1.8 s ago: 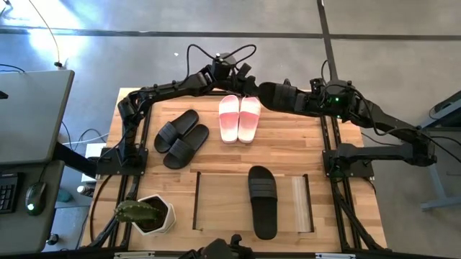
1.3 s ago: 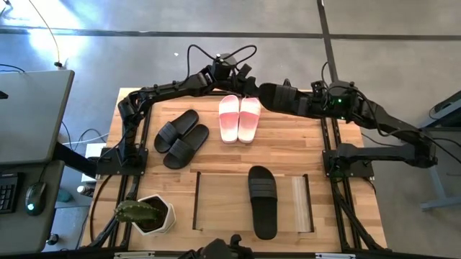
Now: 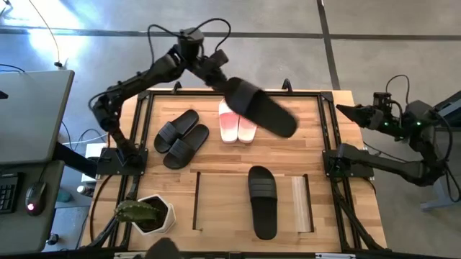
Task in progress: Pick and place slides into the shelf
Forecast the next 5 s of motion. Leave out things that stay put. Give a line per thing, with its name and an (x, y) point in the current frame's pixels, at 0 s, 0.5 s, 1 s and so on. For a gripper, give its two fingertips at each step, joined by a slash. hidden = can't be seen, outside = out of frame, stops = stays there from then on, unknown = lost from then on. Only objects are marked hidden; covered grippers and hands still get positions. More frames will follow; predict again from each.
large black slide sandal: (260, 107) (242, 141) (225, 175) (221, 197) (231, 201) (233, 202) stops
robot's left gripper: (235, 93)/(234, 92) (217, 132)/(216, 132) (205, 158)/(205, 159) (218, 169)/(218, 170) (226, 172)/(226, 173) (232, 174)/(232, 174) (235, 177)/(235, 177) (235, 176)/(235, 177) (235, 167)/(235, 170) (236, 162)/(235, 166) (229, 152)/(228, 156)
robot's right gripper: (336, 107)/(334, 106) (324, 108)/(324, 107) (316, 113)/(316, 111) (308, 118)/(309, 116) (297, 125)/(298, 124) (296, 125)/(297, 123) (296, 125)/(297, 123) (296, 125)/(297, 123) (296, 125)/(297, 123) (296, 125)/(298, 122) (297, 130)/(297, 126)

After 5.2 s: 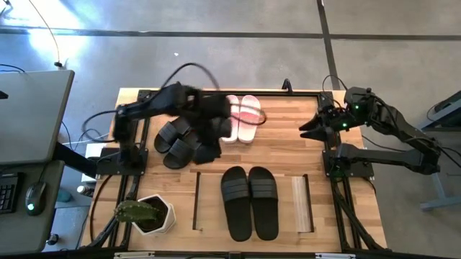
robot's left gripper: (219, 157)/(219, 160) (211, 183)/(211, 183) (215, 193)/(215, 193) (217, 196)/(217, 196) (219, 199)/(219, 199) (221, 200)/(221, 200) (220, 197)/(220, 197) (220, 194)/(220, 194) (214, 195)/(214, 195) (215, 198)/(215, 198) (216, 168)/(216, 168)
robot's right gripper: (299, 136)/(298, 130) (310, 144)/(310, 143) (293, 170)/(293, 170) (287, 191)/(287, 191) (282, 199)/(282, 199) (279, 204)/(279, 204) (278, 203)/(278, 203) (278, 204)/(278, 204) (280, 204)/(280, 204) (286, 202)/(286, 202) (285, 193)/(285, 193)

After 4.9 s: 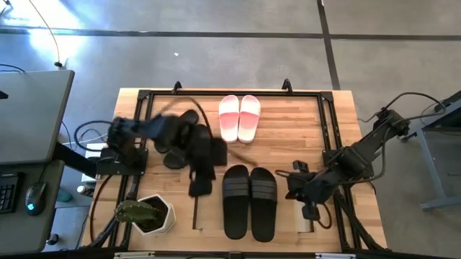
robot's left gripper: (214, 180)/(214, 180) (227, 115)/(227, 115) (229, 91)/(229, 91) (227, 88)/(227, 88) (212, 82)/(212, 82) (217, 102)/(217, 102) (220, 115)/(220, 115) (209, 105)/(209, 105) stops
robot's right gripper: (286, 197)/(286, 197) (284, 168)/(284, 168) (279, 150)/(279, 149) (281, 153)/(281, 153) (284, 150)/(284, 150) (277, 132)/(277, 132) (271, 114)/(272, 111) (253, 109)/(256, 104) (250, 112)/(252, 105) stops

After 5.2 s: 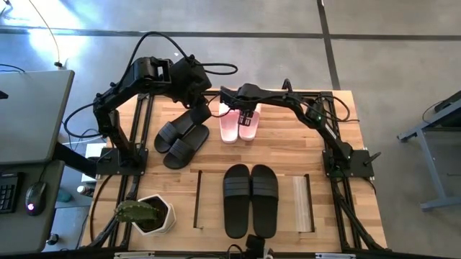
pink slide sandal: (249, 117) (249, 120) (257, 116) (264, 114) (263, 120) (263, 125) (259, 124) (257, 122) (256, 124) (256, 123) (265, 122)
robot's left gripper: (207, 103)/(207, 103) (207, 103)/(208, 103) (208, 104)/(208, 104) (214, 95)/(214, 95) (226, 86)/(226, 85) (236, 102)/(238, 100) (236, 103)/(238, 102) (238, 107)/(240, 105) (239, 107)/(239, 106) (239, 105)/(240, 105) (248, 103)/(249, 102)
robot's right gripper: (249, 110)/(251, 104) (249, 113)/(249, 112) (254, 109)/(254, 109) (266, 103)/(266, 103) (262, 115)/(262, 115) (262, 113)/(262, 113) (259, 112)/(259, 112) (257, 111)/(257, 111) (256, 117)/(256, 117) (259, 133)/(258, 125) (293, 121)/(295, 111)

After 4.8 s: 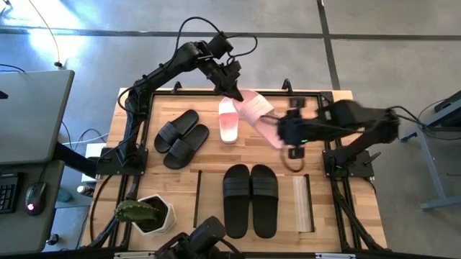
pink slide sandal: (261, 119) (272, 127) (269, 145) (261, 152) (262, 162) (264, 172) (265, 178) (265, 178) (267, 177) stops
robot's left gripper: (243, 102)/(243, 102) (256, 112)/(256, 112) (257, 129)/(258, 129) (251, 135)/(251, 136) (253, 149)/(254, 150) (257, 164)/(257, 164) (261, 164)/(261, 164) (260, 163)/(262, 165) (262, 165)/(263, 169) (266, 161)/(267, 166) (266, 161)/(267, 167)
robot's right gripper: (280, 130)/(280, 120) (306, 113)/(309, 103) (300, 119)/(303, 109) (294, 135)/(296, 126) (297, 135)/(299, 125) (297, 136)/(299, 126) (297, 136)/(299, 127) (297, 136)/(299, 127) (300, 134)/(303, 125) (304, 140)/(308, 133) (298, 138)/(302, 133)

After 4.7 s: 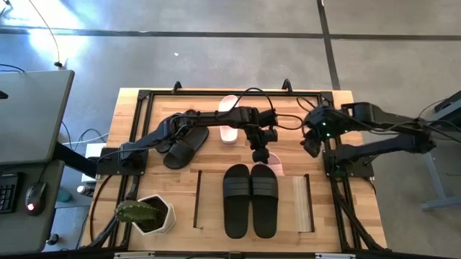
robot's left gripper: (266, 159)/(267, 165) (269, 162)/(270, 167) (270, 164)/(270, 169) (270, 161)/(271, 166) (270, 161)/(271, 166) (271, 160)/(272, 166) (272, 158)/(273, 163) (272, 154)/(273, 160) (270, 151)/(272, 156) (265, 147)/(266, 149) (251, 140)/(252, 141)
robot's right gripper: (300, 143)/(303, 137) (293, 136)/(297, 133) (283, 150)/(285, 149) (286, 141)/(286, 141) (294, 138)/(294, 138) (285, 152)/(285, 152) (277, 157)/(277, 157) (280, 160)/(280, 160) stops

